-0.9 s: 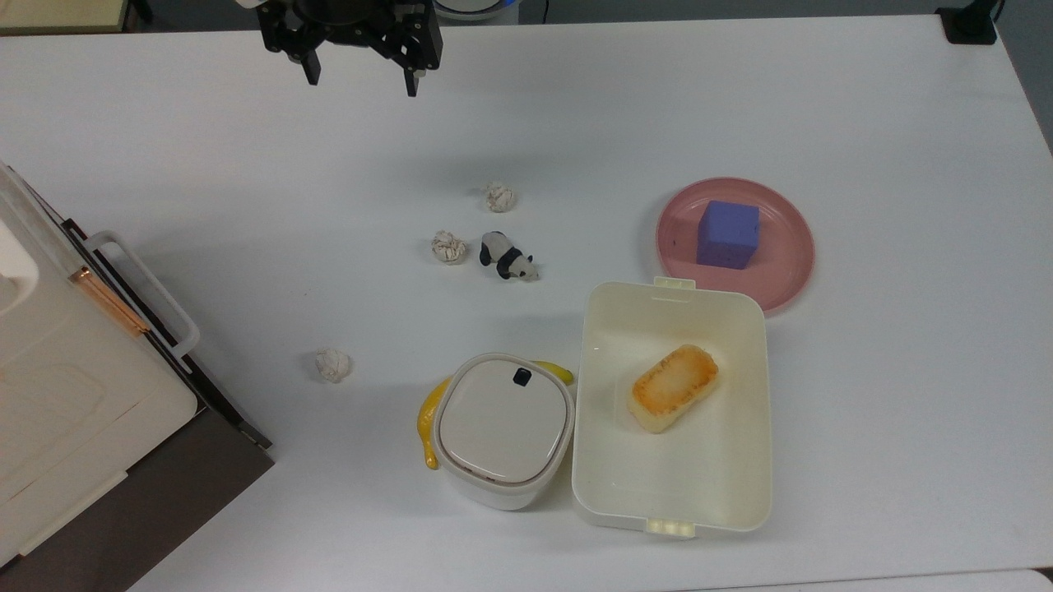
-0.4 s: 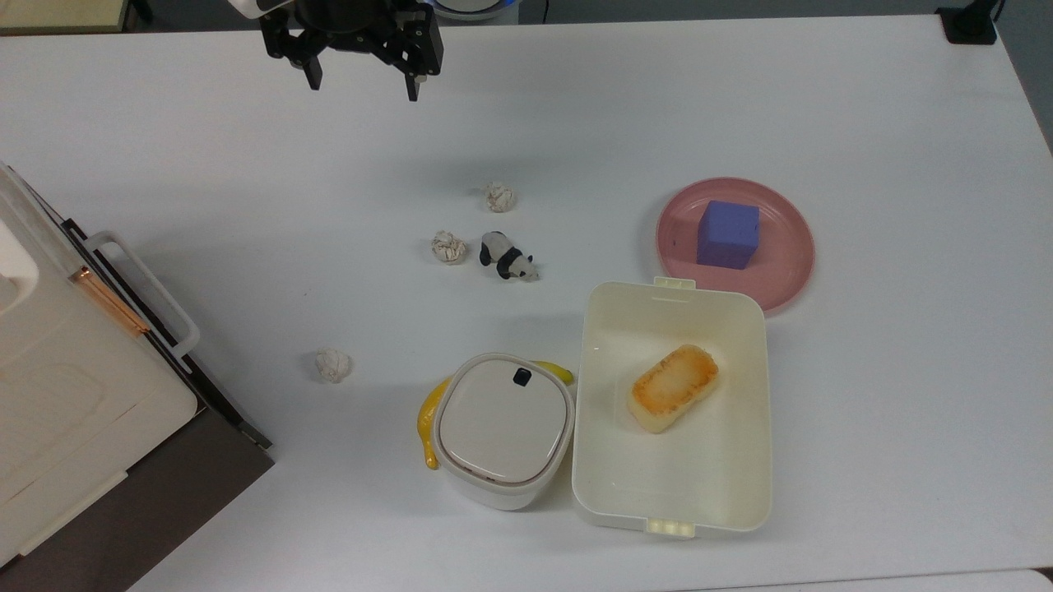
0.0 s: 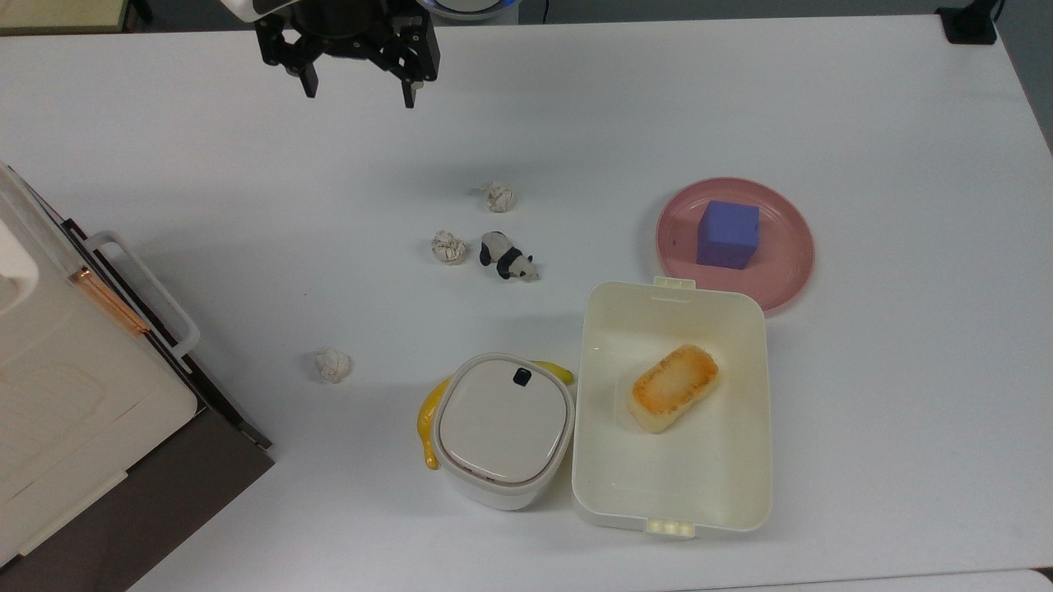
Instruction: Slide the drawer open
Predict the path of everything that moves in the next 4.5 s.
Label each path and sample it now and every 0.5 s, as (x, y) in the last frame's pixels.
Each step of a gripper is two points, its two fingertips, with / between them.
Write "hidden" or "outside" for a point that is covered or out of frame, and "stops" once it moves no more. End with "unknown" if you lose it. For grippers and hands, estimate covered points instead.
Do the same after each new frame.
wooden drawer with white handle: (69, 350) (69, 350) (69, 350) (69, 350) (69, 350) (69, 350) (75, 346) (105, 327) (160, 290) (166, 286)
gripper: (315, 93)/(404, 102) (304, 97)/(394, 105) (278, 112)/(368, 116) (257, 135)/(349, 133) (178, 256)/(269, 258) (131, 299)/(220, 301) (156, 308)/(213, 303) (187, 303)/(231, 296) (306, 240)/(348, 226) (372, 121)/(458, 129)

